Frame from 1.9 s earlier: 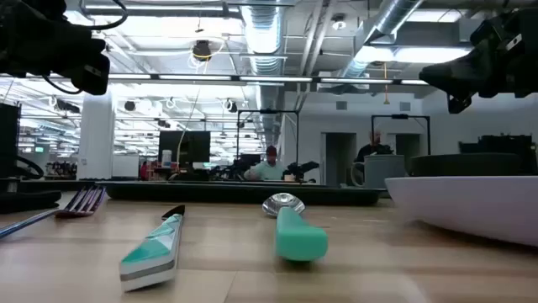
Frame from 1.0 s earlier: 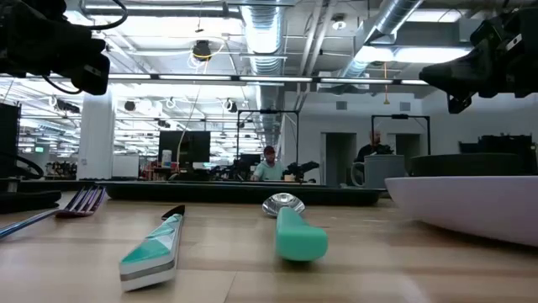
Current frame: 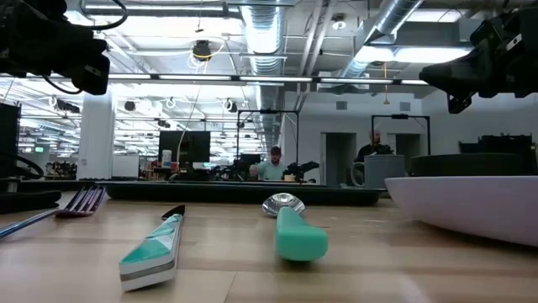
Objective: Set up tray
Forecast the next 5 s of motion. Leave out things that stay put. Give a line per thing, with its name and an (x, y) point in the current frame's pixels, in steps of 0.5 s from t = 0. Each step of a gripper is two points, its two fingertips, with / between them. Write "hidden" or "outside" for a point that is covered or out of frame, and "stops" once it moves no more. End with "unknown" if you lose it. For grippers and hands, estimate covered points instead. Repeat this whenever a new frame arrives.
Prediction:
gray mug: (382, 174) (382, 174) (382, 174) (382, 174) (382, 174) (382, 174) (382, 174) (382, 174) (382, 174) (375, 171) (344, 155)
robot's left gripper: (103, 43)/(93, 36) (107, 48)/(101, 36) (136, 53)/(135, 44) (137, 47)/(135, 38) (137, 49)/(136, 40) (136, 48)/(135, 38) (136, 57)/(135, 47) (136, 59)/(134, 49) (135, 61)/(134, 52) (135, 67)/(135, 58) (135, 69)/(135, 59)
robot's right gripper: (422, 73)/(420, 76) (422, 73)/(420, 76) (423, 47)/(420, 51) (422, 33)/(420, 38) (383, 18)/(383, 22) (366, 78)/(369, 78) (374, 139)/(381, 138) (368, 151)/(381, 149) (372, 165)/(380, 163) (373, 162)/(373, 161) (330, 119)/(330, 119)

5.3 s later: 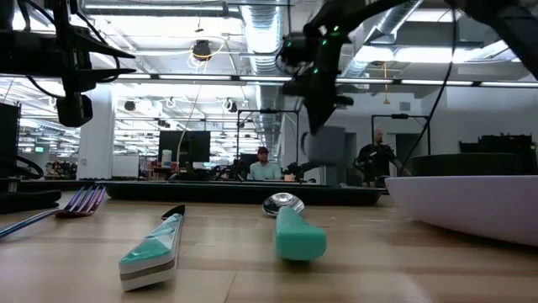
gray mug: (324, 146) (323, 162) (322, 163) (322, 171) stops
robot's left gripper: (135, 69)/(134, 59) (135, 69)/(134, 59) (135, 69)/(134, 59) (135, 68)/(134, 59) (135, 68)/(134, 59) (135, 68)/(134, 59) (132, 65)/(131, 54) (131, 63)/(129, 53) (131, 63)/(129, 53) (125, 58)/(123, 47) (123, 56)/(120, 45)
robot's right gripper: (312, 132)/(313, 132) (309, 148)/(309, 148) (307, 149)/(307, 149) (303, 160)/(303, 160) (307, 161)/(310, 161) (303, 144)/(309, 144) (307, 60)/(313, 63) (366, 49)/(376, 53) (438, 113)/(448, 110) (435, 121)/(444, 122) (501, 104)/(489, 109)

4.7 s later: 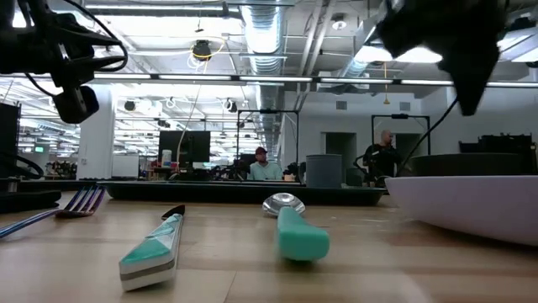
robot's left gripper: (123, 56)/(120, 45) (123, 56)/(120, 45) (121, 55)/(118, 44) (121, 55)/(118, 44) (120, 54)/(116, 43) (120, 54)/(116, 43) (116, 35)/(113, 23) (173, 8)/outside (264, 9)/outside (349, 67)/(343, 62) (377, 86)/(363, 82)
robot's right gripper: (467, 109)/(468, 113) (495, 116)/(486, 120) outside outside outside (466, 11)/(478, 37) outside outside outside outside outside

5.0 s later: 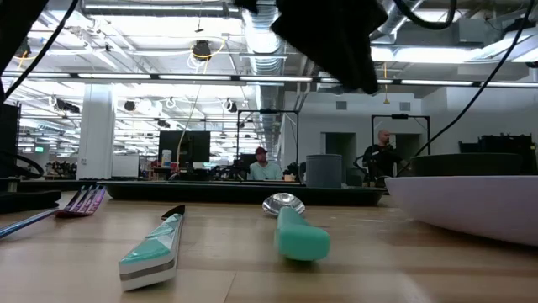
lavender plate: (501, 209) (501, 209) (501, 209) (496, 209) (487, 178) (468, 153) (412, 151) (356, 149) (308, 149) (305, 167) (301, 176)
robot's left gripper: (377, 86)/(363, 82) (357, 109)/(378, 92) (359, 145)/(381, 129) (383, 207)/(412, 189) (397, 200)/(405, 195) (418, 134)/(418, 134) (318, 110)/(318, 110) (274, 129)/(274, 129) (258, 136)/(258, 136) (254, 156)/(254, 156) (252, 169)/(252, 169)
robot's right gripper: outside outside outside outside outside outside outside outside outside (534, 37)/outside (525, 40)/outside

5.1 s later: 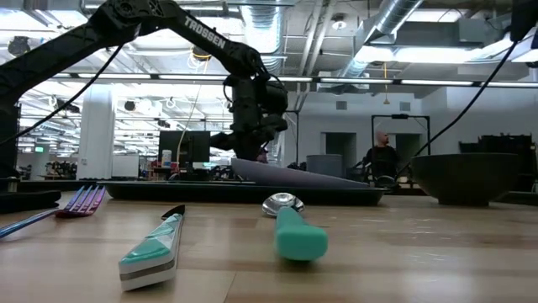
dark green bowl: (465, 178) (465, 178) (465, 178) (465, 178) (465, 178) (465, 178) (461, 171) (451, 154) (347, 109) (315, 139) (308, 149)
robot's left gripper: (249, 171)/(249, 171) (244, 172)/(247, 171) (261, 94)/(263, 92) outside outside outside outside outside outside stops
robot's right gripper: (521, 42)/outside (502, 48)/(518, 53) (490, 56)/(505, 60) (455, 95)/(464, 95) (443, 123)/(450, 123) (432, 155)/(437, 153) (427, 165)/(429, 165) (420, 145)/(421, 145) (328, 82)/(328, 82) (306, 124)/(306, 124) (299, 130)/(299, 130)

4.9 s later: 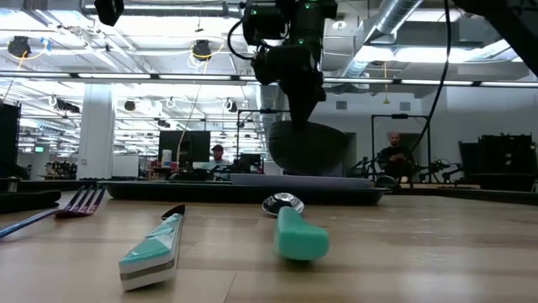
dark green bowl: (308, 148) (308, 155) (307, 161) (305, 165) stops
robot's left gripper: outside outside outside outside (150, 3)/outside (136, 24)/(136, 19) (146, 28)/(146, 23) (148, 34)/(149, 30) (149, 35)/(150, 31) (145, 44)/(146, 40) (137, 52)/(138, 48)
robot's right gripper: (298, 129)/(298, 129) (295, 133)/(295, 133) (299, 153)/(299, 154) (289, 138)/(291, 138) (257, 59)/(267, 72) outside outside outside outside outside outside

